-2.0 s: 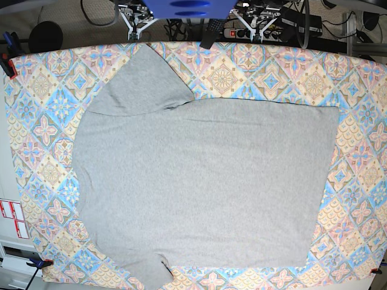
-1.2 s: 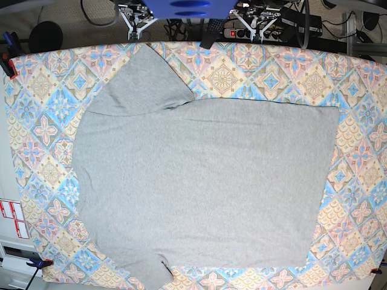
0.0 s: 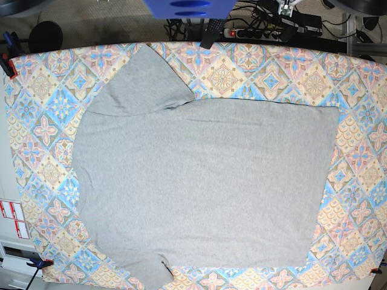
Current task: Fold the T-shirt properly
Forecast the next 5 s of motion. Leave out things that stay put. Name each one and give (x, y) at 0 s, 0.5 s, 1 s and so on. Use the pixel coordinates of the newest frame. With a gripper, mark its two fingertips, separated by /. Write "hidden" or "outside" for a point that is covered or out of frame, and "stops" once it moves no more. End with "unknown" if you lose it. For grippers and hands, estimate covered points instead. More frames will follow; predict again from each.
robot's left gripper: (284, 4)/(283, 4) (287, 27)/(286, 27) (308, 67)/(307, 67) (311, 90)/(304, 94) (305, 91)/(298, 98) (306, 100)/(300, 108) (306, 114)/(301, 121) (302, 114)/(302, 114) stops
robot's right gripper: outside (87, 7)/(86, 7) (80, 39)/(80, 39) (92, 51)/(92, 51) (95, 58)/(95, 58) (96, 58)/(95, 58) (95, 58)/(95, 58) (100, 62)/(91, 62) (123, 81)/(110, 82) (130, 78)/(116, 74) (133, 78)/(118, 74)

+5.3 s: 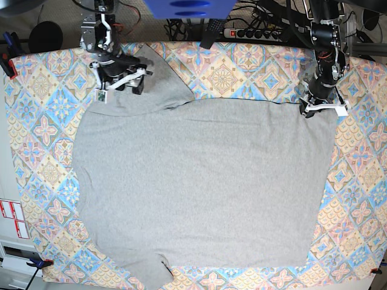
grey T-shirt: (197, 174) (197, 174) (197, 170) (199, 159) (199, 166) (199, 187) stops
robot's left gripper: (302, 112)/(301, 113) (301, 112)/(301, 112) (305, 103)/(305, 103) (306, 91)/(305, 91) (308, 116)/(308, 116) (309, 158)/(308, 159) (308, 168)/(308, 169) (311, 146)/(305, 154) (309, 128)/(300, 138) (308, 133)/(301, 144) (303, 136)/(302, 137)
robot's right gripper: (146, 83)/(132, 80) (143, 80)/(141, 79) (122, 79)/(121, 79) (118, 67)/(118, 67) (117, 96)/(116, 96) (117, 139)/(117, 139) (119, 171)/(119, 171) (114, 147)/(103, 143) (108, 131)/(97, 127) (108, 130)/(98, 126) (100, 120)/(89, 115)

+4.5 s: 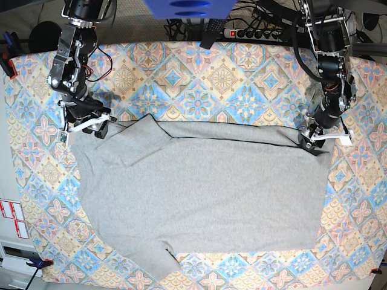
grey T-shirt: (198, 187) (198, 187) (198, 187) (198, 187) (190, 170) (187, 145) (187, 138) stops
robot's left gripper: (308, 133)/(301, 144) (303, 136)/(302, 137) (302, 133)/(302, 134) (302, 133)/(302, 134) (301, 114)/(300, 115) (302, 78)/(302, 78) (308, 67)/(307, 68) (313, 73)/(309, 76) (330, 120)/(321, 128) (337, 163)/(327, 172) (327, 177)/(315, 185)
robot's right gripper: (108, 130)/(98, 126) (100, 120)/(89, 115) (113, 115)/(103, 107) (112, 132)/(105, 124) (85, 119)/(84, 118) (82, 82)/(81, 81) (82, 73)/(80, 72) (78, 77)/(69, 70) (61, 106)/(52, 98) (86, 142)/(74, 137) (93, 147)/(81, 142)

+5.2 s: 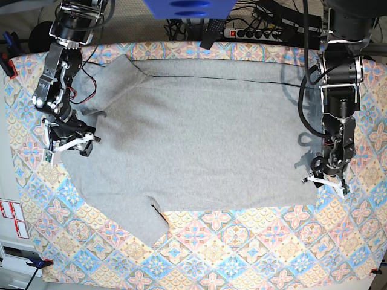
grey T-shirt: (187, 136) (187, 136) (186, 135) (185, 133) (182, 130) (179, 127) (177, 125) stops
robot's left gripper: (325, 175)/(313, 181) (315, 171)/(304, 177) (304, 170)/(300, 172) (302, 163)/(301, 164) (316, 152)/(315, 153) (314, 136)/(313, 136) (311, 127)/(310, 128) (311, 128)/(310, 128) (311, 128)/(310, 128) (311, 123)/(310, 124) (314, 123)/(313, 124)
robot's right gripper: (93, 147)/(81, 142) (93, 145)/(81, 140) (93, 145)/(81, 140) (84, 162)/(73, 157) (83, 174)/(71, 172) (80, 169)/(68, 170) (83, 168)/(69, 171) (97, 159)/(84, 163) (98, 156)/(97, 157) (90, 148)/(90, 148) (82, 155)/(74, 158)

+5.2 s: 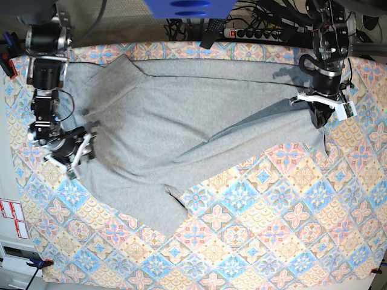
grey T-shirt: (177, 123) (177, 123) (177, 123) (177, 122) (180, 118) (184, 111) (186, 104) (187, 104) (194, 108) (199, 113) (199, 113)
robot's left gripper: (314, 124)/(312, 124) (314, 123)/(312, 124) (314, 123)/(312, 124) (314, 124)/(312, 124) (313, 124)/(312, 124) (315, 124)/(314, 124) (336, 124)/(335, 125) (335, 116)/(334, 116) (344, 151)/(343, 152) (346, 162)/(345, 162) (344, 152)/(343, 153)
robot's right gripper: (91, 151)/(80, 156) (98, 158)/(78, 164) (108, 170)/(89, 174) (106, 161)/(102, 163) (101, 154)/(100, 154) (95, 138)/(94, 138) (85, 128)/(84, 129) (80, 114)/(80, 114) (75, 156)/(74, 156) (74, 157)/(73, 157) (104, 164)/(93, 167)

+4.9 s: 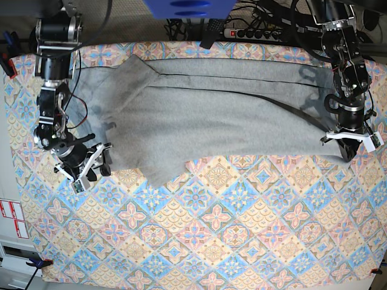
grey T-shirt: (199, 113) (198, 112) (197, 111) (197, 111) (196, 112) (195, 110) (193, 106) (192, 104) (192, 103) (193, 104) (191, 100)
robot's left gripper: (345, 156)/(344, 157) (343, 147)/(342, 148) (340, 145)/(339, 146) (340, 145)/(339, 146) (341, 146)/(340, 147) (344, 147)/(342, 148) (339, 129)/(337, 129) (329, 105)/(327, 105) (318, 104)/(317, 104) (332, 126)/(331, 126) (334, 104)/(333, 104)
robot's right gripper: (106, 166)/(95, 170) (104, 177)/(93, 178) (106, 165)/(91, 167) (100, 164)/(99, 164) (86, 167)/(84, 167) (73, 148)/(71, 148) (78, 122)/(77, 123) (78, 117)/(77, 117) (79, 109)/(78, 110) stops

